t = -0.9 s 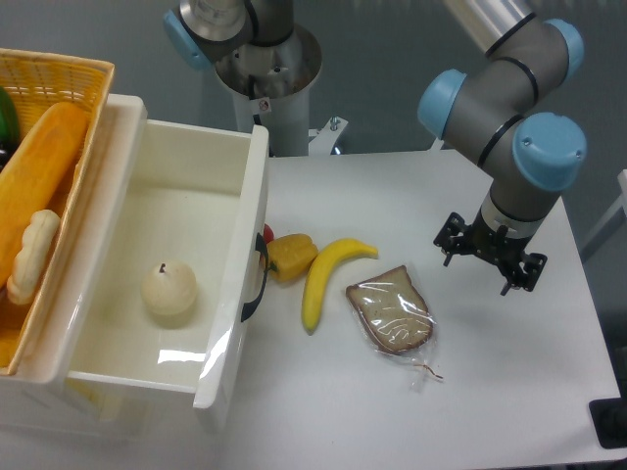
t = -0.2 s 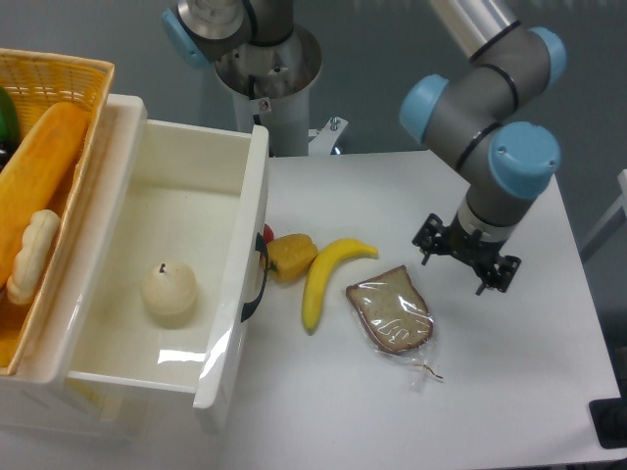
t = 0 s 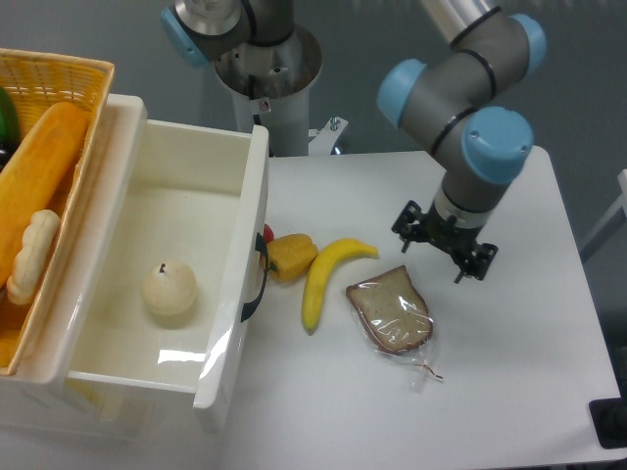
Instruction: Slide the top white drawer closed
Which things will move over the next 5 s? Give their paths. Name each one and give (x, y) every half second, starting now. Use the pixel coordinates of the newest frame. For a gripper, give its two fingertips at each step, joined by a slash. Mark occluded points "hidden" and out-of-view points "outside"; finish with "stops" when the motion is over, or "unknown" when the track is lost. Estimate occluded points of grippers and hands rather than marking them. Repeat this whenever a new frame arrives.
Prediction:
white drawer with black handle: (167, 266) (167, 266) (167, 266) (167, 266) (164, 266) (159, 266) (154, 265) (136, 264) (111, 262) (83, 259) (58, 256)
pale round pear: (168, 289) (168, 289) (168, 289) (168, 289) (167, 289) (162, 288) (158, 288) (140, 286) (115, 283) hidden hidden
gripper: (459, 276)/(410, 248) (430, 278)/(379, 261) (365, 289)/(359, 287) (311, 285)/(310, 284) (288, 286)/(287, 285) (278, 288)/(277, 288) (263, 288)/(262, 288) (243, 284)/(242, 283) (222, 282)/(220, 282) (183, 278)/(181, 277) (158, 275)/(157, 274)

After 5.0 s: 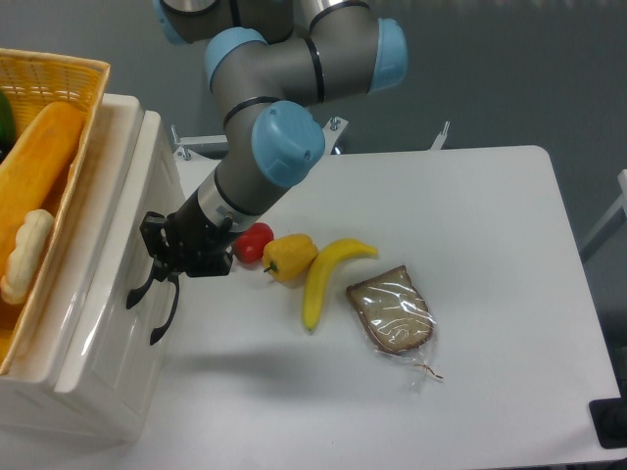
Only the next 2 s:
gripper: (158, 275)/(157, 274) (195, 284)/(173, 273) (341, 285)/(280, 269) (445, 279)/(385, 274) (529, 258)/(475, 233)

